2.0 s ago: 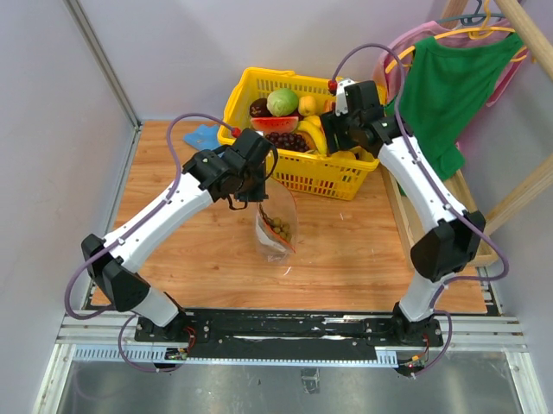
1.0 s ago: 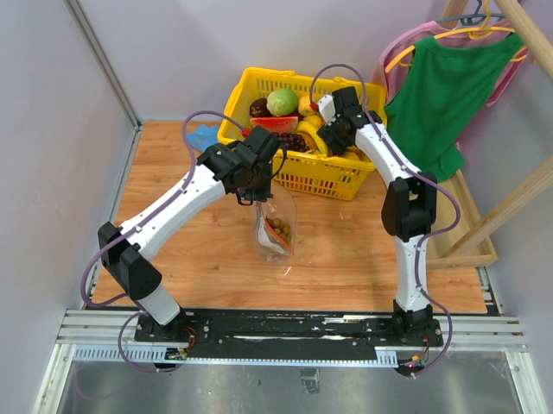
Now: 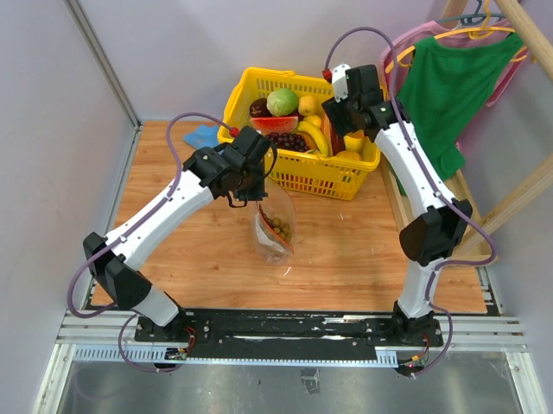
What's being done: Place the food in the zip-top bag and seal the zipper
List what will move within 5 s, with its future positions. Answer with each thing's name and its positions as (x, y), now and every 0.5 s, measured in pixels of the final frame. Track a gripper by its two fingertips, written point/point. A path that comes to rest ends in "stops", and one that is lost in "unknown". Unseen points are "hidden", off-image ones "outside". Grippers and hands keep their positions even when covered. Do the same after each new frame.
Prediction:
orange and green mango: hidden hidden (296, 166) (279, 186) (275, 191) (270, 201) (265, 210) (264, 211) stops
robot's left gripper: (261, 197)/(261, 197) (262, 200)/(262, 200) (264, 200)/(264, 200) (264, 201)/(264, 201) (261, 204)/(261, 204) (260, 204)/(260, 204) (260, 205)/(260, 205) (252, 206)/(252, 206) (245, 211)/(245, 211) (248, 206)/(248, 206) (250, 204)/(250, 204)
robot's right gripper: (339, 127)/(358, 116) (315, 139)/(338, 132) (277, 183)/(296, 175) (264, 200)/(280, 193) (261, 204)/(282, 196) (265, 202)/(290, 191) (289, 215)/(309, 206) (295, 207)/(295, 207) (303, 206)/(304, 206) (297, 184)/(311, 175) (323, 153)/(341, 146)

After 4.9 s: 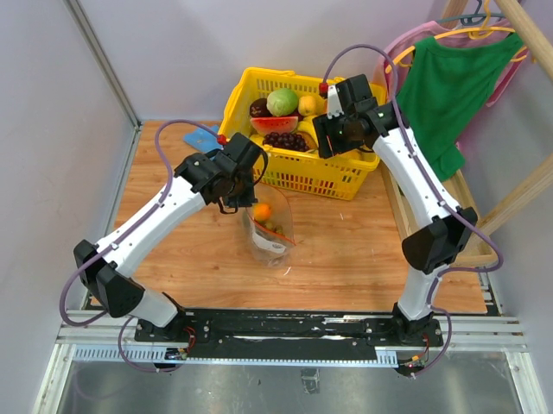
yellow pear: (347, 160) hidden hidden hidden hidden (344, 172) (344, 172) (344, 172) (345, 169) (346, 153) (335, 152)
robot's right gripper: (321, 154)/(339, 148) (329, 152)/(350, 141) (322, 160)/(341, 148) (305, 183)/(321, 169) (299, 161)/(317, 145) (325, 160)/(348, 146) (333, 180)/(353, 162) (334, 185)/(352, 170) (335, 178)/(350, 166) (335, 154)/(354, 144) (311, 152)/(329, 141)

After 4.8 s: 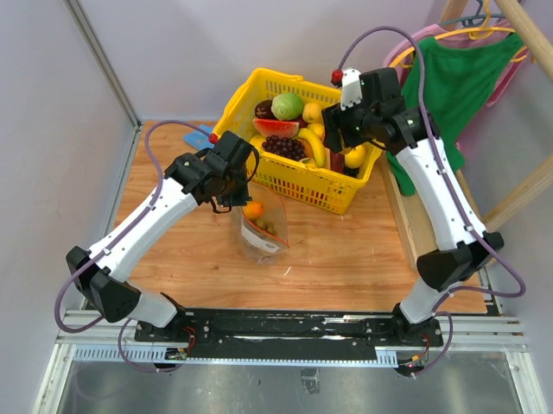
clear zip-top bag: (261, 223) (261, 223) (261, 223) (262, 224) (262, 224) (262, 224) (263, 224) (271, 224) (279, 223) (271, 223) (268, 223)
yellow pear: (344, 145) (321, 163) (298, 182) (275, 200) (259, 214) (259, 216) (260, 218) (267, 217) (272, 216) (263, 216) (259, 214)
robot's left gripper: (245, 202)/(245, 202) (245, 203)/(245, 203) (246, 203)/(246, 203) (246, 204)/(246, 204) (245, 206)/(245, 206) (245, 206)/(245, 206) (244, 206)/(244, 206) (241, 212)/(241, 212) (242, 219)/(242, 219) (241, 210)/(241, 210) (239, 209)/(239, 209)
robot's right gripper: (325, 144)/(345, 134) (283, 179)/(296, 166) (257, 205)/(265, 191) (251, 208)/(260, 196) (247, 208)/(261, 193) (260, 199)/(277, 185) (283, 211)/(292, 204) (282, 204)/(283, 204) (284, 200)/(284, 200) (297, 199)/(298, 198) (297, 197)/(301, 193)

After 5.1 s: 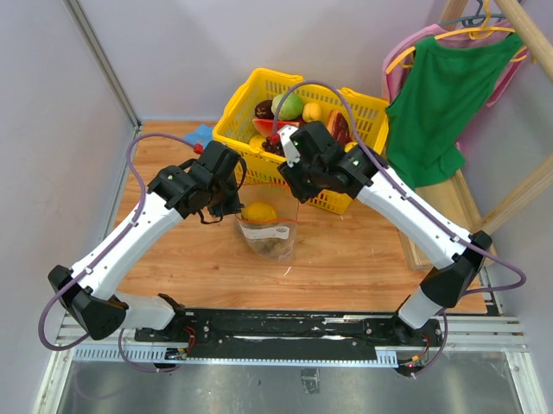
yellow banana: hidden (312, 144) (312, 144) (315, 146) (317, 144) (325, 126) (326, 125) (306, 162) (290, 191) (284, 197) (278, 197)
robot's left gripper: (239, 209)/(239, 209) (241, 210)/(241, 210) (243, 210)/(243, 210) (246, 207)/(246, 207) (246, 208)/(246, 208) (246, 207)/(246, 207) (245, 207)/(245, 207) (247, 204)/(247, 204) stops
robot's right gripper: (295, 193)/(303, 186) (313, 153)/(332, 144) (314, 150)/(330, 144) (310, 150)/(325, 145) (315, 147)/(324, 143) (331, 125)/(342, 121) (330, 130)/(342, 126) (306, 173)/(317, 167) (290, 200)/(300, 192) (286, 202)/(296, 195) (275, 202)/(285, 195)

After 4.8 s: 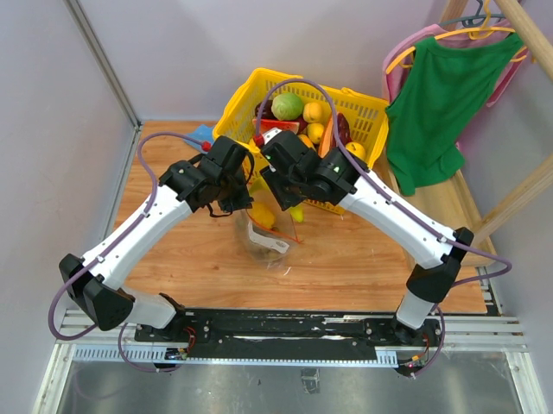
clear zip-top bag: (267, 228) (265, 228) (265, 228) (265, 228) (266, 228) (264, 228) (264, 228) (264, 227) (261, 226) (249, 222) (245, 221)
orange and green mango: hidden hidden (240, 230) (241, 228) (242, 227) (239, 226) (239, 225) (240, 224) (237, 224) (219, 220) (213, 219)
yellow pear: (261, 216) (260, 214) (260, 213) (261, 213) (262, 214) (260, 214) (260, 216) (260, 217) (256, 217) (245, 215) (242, 215)
yellow banana: (279, 195) (277, 199) (276, 202) (276, 201) (276, 201) (272, 203) (272, 212) (274, 217) (271, 217) (258, 213) (255, 212)
robot's left gripper: (251, 205)/(251, 205) (249, 206)/(249, 206) (248, 205)/(248, 205) (248, 205)/(248, 205) (248, 204)/(248, 204) (248, 205)/(248, 205) (249, 203)/(249, 203) (247, 205)/(247, 205) (243, 207)/(243, 207) (234, 199)/(234, 199) (233, 201)/(233, 201)
robot's right gripper: (279, 200)/(289, 194) (273, 204)/(283, 197) (273, 206)/(283, 198) (274, 203)/(284, 196) (278, 205)/(288, 197) (269, 205)/(279, 198) (264, 209)/(281, 196) (280, 197)/(300, 184) (311, 153)/(335, 145) (309, 154)/(331, 146) (300, 164)/(320, 157)

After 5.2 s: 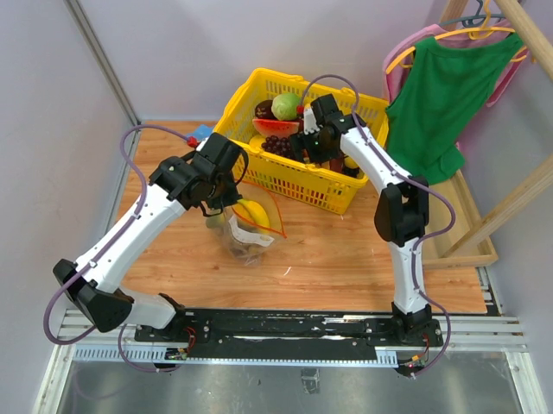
clear zip-top bag: (247, 223) (247, 223) (248, 222) (251, 222) (257, 219) (262, 222) (261, 222) (261, 223) (261, 223) (263, 223) (268, 223)
orange and green mango: (217, 220) (217, 220) (218, 220) (219, 218) (224, 216) (234, 218) (234, 219) (234, 220) (234, 220) (234, 220) hidden
yellow pear: (244, 215) (245, 214) (246, 214) (250, 213) (254, 212) (258, 212) stops
yellow banana: (257, 213) (258, 212) (259, 212) (263, 213) (268, 211) (274, 211) (276, 214) (278, 216) (275, 213) (274, 212) (281, 213)
pale orange peach: (309, 164) (309, 164) (318, 160) (337, 149) (338, 143) (307, 169) (291, 193) (279, 212) (274, 222) (270, 229) (275, 229)
robot's left gripper: (234, 201)/(234, 201) (236, 199)/(236, 199) (238, 199)/(238, 199) (242, 200)/(242, 200) (246, 198)/(246, 198) (248, 202)/(248, 202) (246, 206)/(246, 206) stops
robot's right gripper: (296, 171)/(317, 163) (295, 180)/(317, 171) (303, 176)/(324, 167) (325, 152)/(350, 143) (319, 142)/(345, 133) (279, 177)/(298, 162) (258, 212)/(273, 194) (256, 216)/(273, 195) (265, 204)/(284, 185) (283, 207)/(292, 201) (284, 201)/(284, 201)

